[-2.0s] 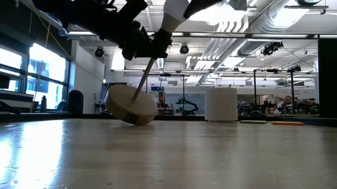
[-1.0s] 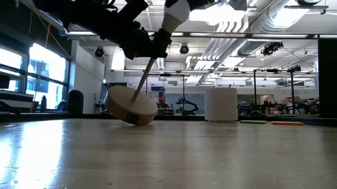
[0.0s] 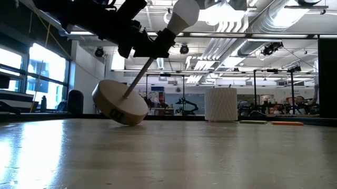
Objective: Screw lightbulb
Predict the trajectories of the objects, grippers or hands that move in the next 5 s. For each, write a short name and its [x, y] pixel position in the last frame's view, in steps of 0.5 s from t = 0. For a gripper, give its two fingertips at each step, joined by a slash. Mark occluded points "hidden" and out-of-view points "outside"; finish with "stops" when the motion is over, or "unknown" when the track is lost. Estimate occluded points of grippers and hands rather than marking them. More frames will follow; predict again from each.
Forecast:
lamp with round wooden base: [131, 88] [130, 88] [130, 88] [130, 88] [129, 87] [129, 86] [127, 85] stops
white lightbulb: [183, 16] [184, 18] [184, 18] [184, 18] [185, 17] [186, 13] stops
robot's right gripper: outside outside/[229, 6] [200, 14]/[210, 24] [183, 4]/[194, 18] [180, 5]/[186, 18] [190, 12]/[183, 7] outside outside outside/[212, 13] [179, 8]/[195, 25] [184, 3]/[186, 11]

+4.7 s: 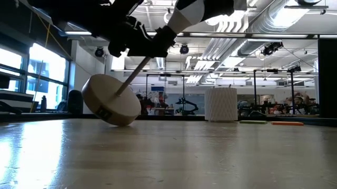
lamp with round wooden base: [124, 86] [126, 85] [125, 85] [121, 85] [119, 85] stops
white lightbulb: [186, 13] [187, 8] [188, 8] [190, 13] [190, 16] [190, 18] [190, 21] [189, 20] [189, 18] [188, 14] [189, 17]
robot's right gripper: [177, 9]/[188, 23] [191, 6]/[182, 4] outside/[180, 1] outside [218, 24]/[228, 36] [194, 52]/[206, 62] [196, 34]/[205, 45] [188, 2]/[198, 22] [183, 13]/[189, 24] [189, 14]/[183, 7] outside

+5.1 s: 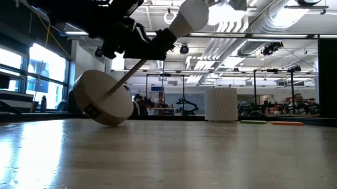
lamp with round wooden base: [117, 85] [117, 85] [121, 85] [121, 84] [121, 82] [124, 82] [122, 83] [122, 83] [121, 83] [124, 83] [122, 81]
white lightbulb: [190, 18] [190, 18] [189, 15] [189, 12] [189, 9] [187, 3] [189, 5] [189, 6] [189, 7] [189, 5] [190, 3]
robot's left gripper: [165, 55]/[165, 58] [165, 55]/[165, 58] [166, 53]/[166, 56] [167, 52]/[166, 55] [168, 51]/[166, 53] [170, 46]/[168, 48] stops
robot's right gripper: outside outside/[230, 14] [195, 14]/[207, 35] [181, 1]/[192, 21] [189, 11]/[184, 6] outside outside outside/[221, 9] outside/[195, 17] outside/[187, 10] [197, 4]/[185, 0]

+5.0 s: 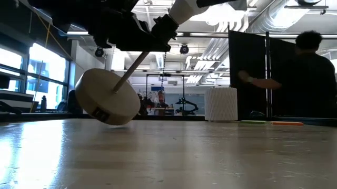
robot's right gripper: [197, 4]/[185, 0] outside outside/[208, 8] outside/[199, 8] outside outside outside outside/[202, 0] outside/[194, 9] [199, 2]/outside outside

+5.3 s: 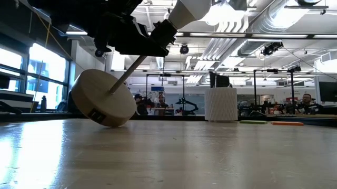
robot's right gripper: outside outside/[195, 15] [190, 8]/[187, 12] [196, 11]/[185, 1] outside outside/[200, 17] [189, 2]/[191, 16] [199, 12]/[186, 2] [198, 4]/outside outside [189, 5]/[196, 24]

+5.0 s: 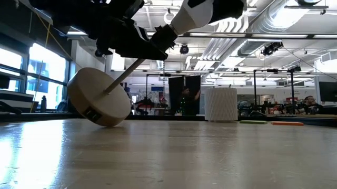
lamp with round wooden base: [115, 83] [116, 83] [115, 83] [112, 83] [112, 83] [113, 83] [113, 83] [130, 86] [147, 89] [154, 96] [154, 101]
white lightbulb: [192, 14] [193, 12] [194, 12] [193, 15] [193, 16] [196, 14] [200, 13] [218, 38] [237, 64] [241, 77] [241, 82]
robot's left gripper: [167, 56]/[165, 58] [167, 56]/[165, 57] [167, 56]/[165, 57] [166, 58]/[163, 60] [166, 58]/[163, 60] [166, 57]/[164, 59] [167, 57]/[164, 58] [173, 50]/[173, 50] [169, 56]/[171, 55] [162, 72]/[164, 71] [153, 73]/[155, 71]
robot's right gripper: [189, 5]/[196, 24] [194, 18]/[187, 13] [198, 16]/[186, 1] outside [212, 22]/[218, 37] outside/[192, 24] [200, 3]/[196, 8] [238, 22]/[234, 25] [245, 66]/[247, 71] [233, 65]/[237, 72] [236, 84]/[239, 88]

